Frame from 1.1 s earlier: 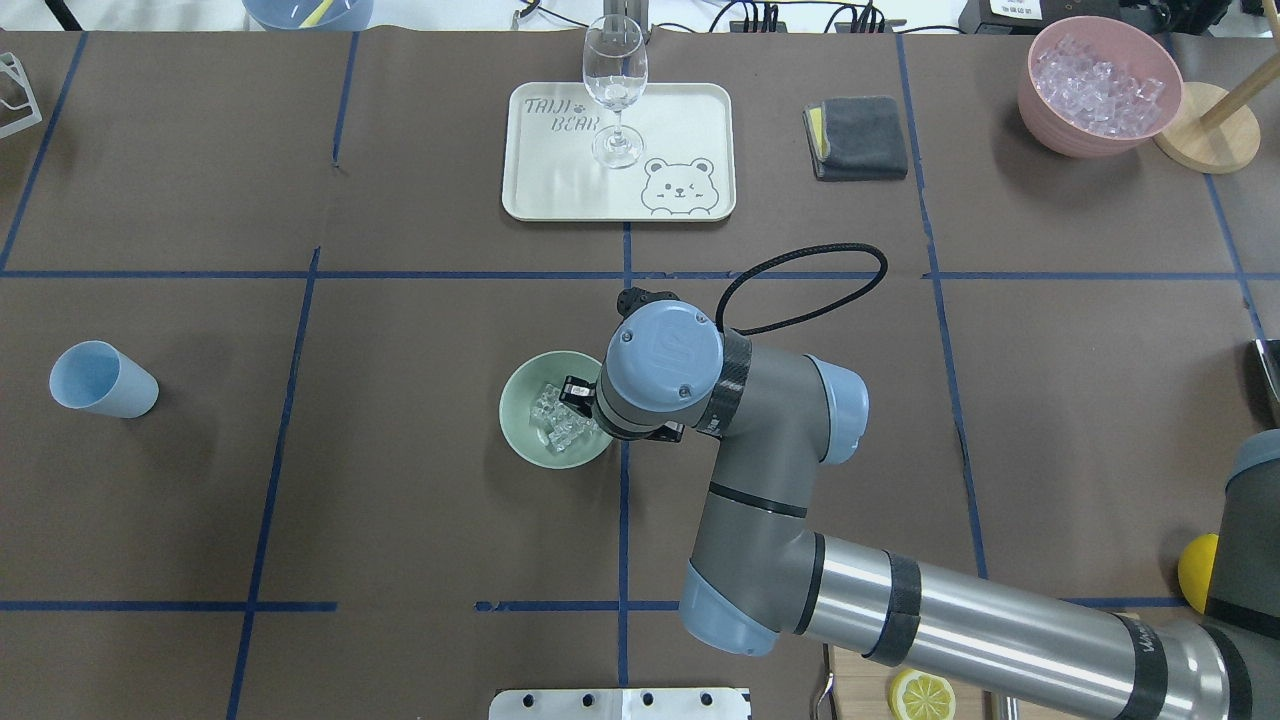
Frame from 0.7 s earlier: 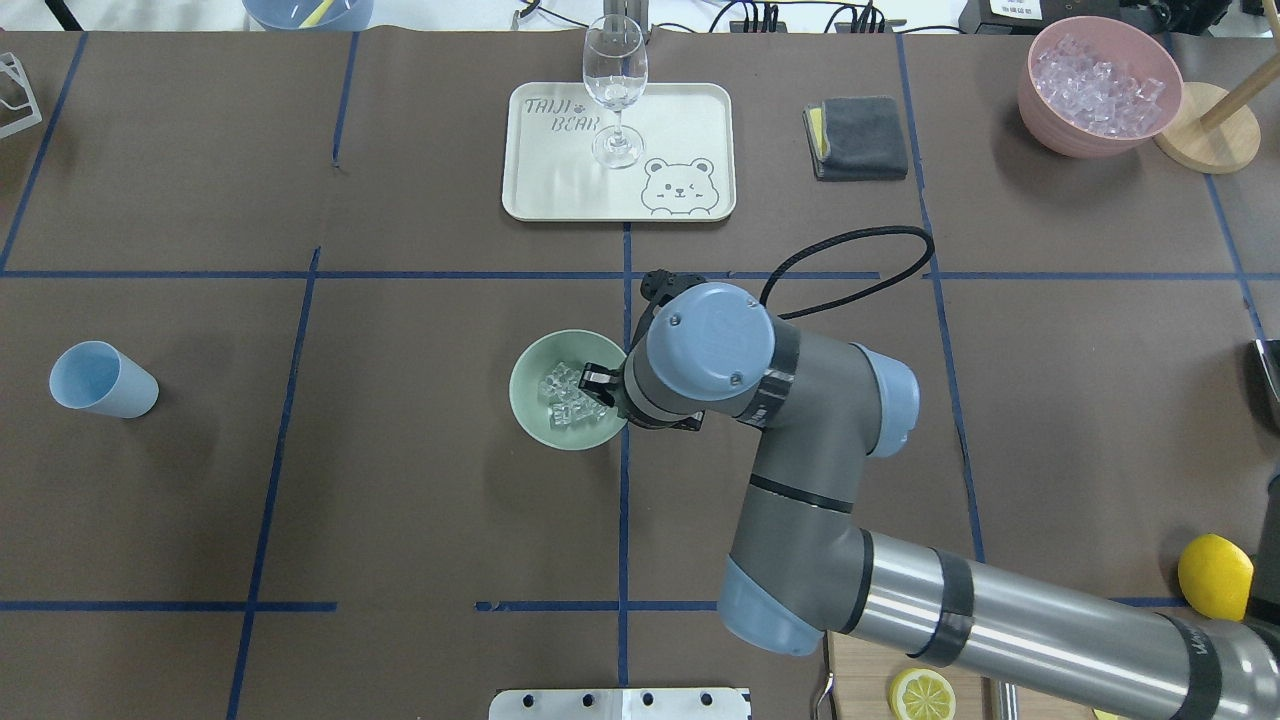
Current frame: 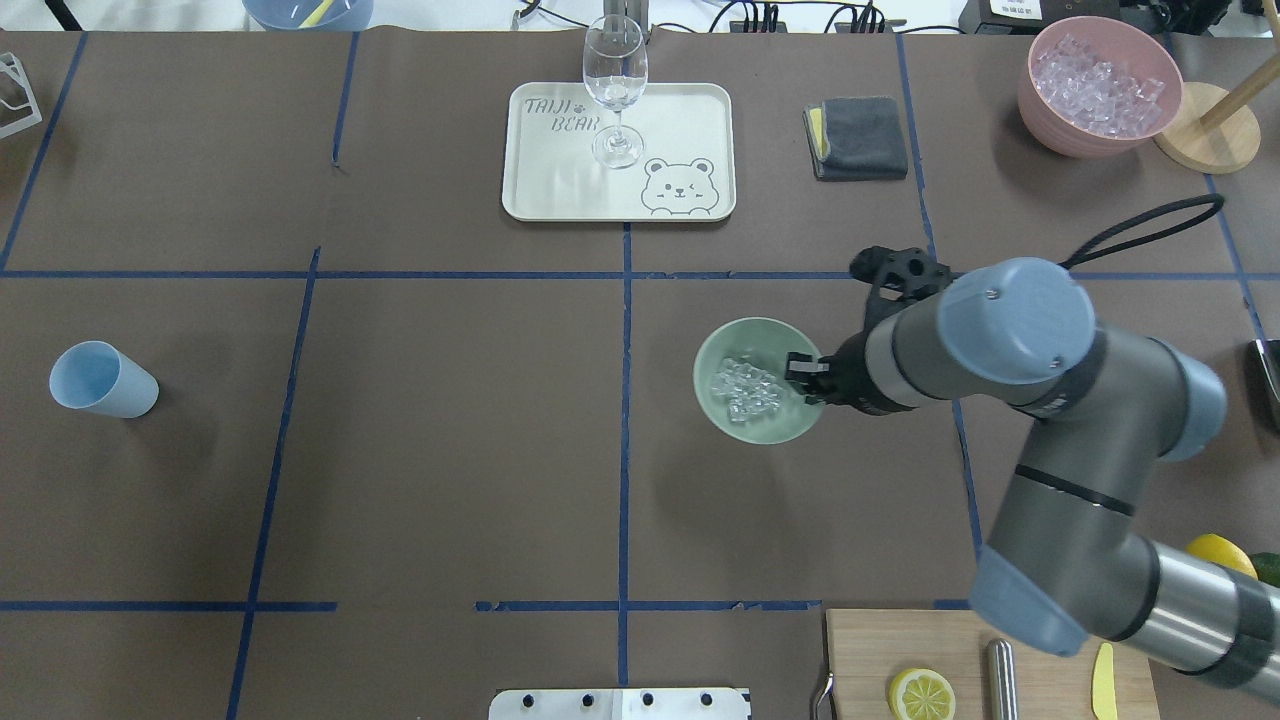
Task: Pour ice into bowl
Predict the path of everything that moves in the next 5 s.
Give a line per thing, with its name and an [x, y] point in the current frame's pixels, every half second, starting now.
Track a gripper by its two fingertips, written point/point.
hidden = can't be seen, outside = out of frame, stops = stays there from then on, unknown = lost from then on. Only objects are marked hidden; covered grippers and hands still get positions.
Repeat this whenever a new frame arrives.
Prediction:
green bowl with ice: [760, 380] [947, 379] [1060, 393] [1072, 399] [1062, 392] stops
robot's right gripper: [809, 394]/[813, 395] [1009, 384]/[1012, 384] [1108, 399]/[1111, 399] [1113, 405]/[1116, 405] [1101, 397]/[1104, 397] [1099, 396]/[1102, 396] [1097, 396]/[1101, 397] [1080, 393]/[1131, 398] [1149, 353]/[1213, 364] [1267, 324]/outside outside

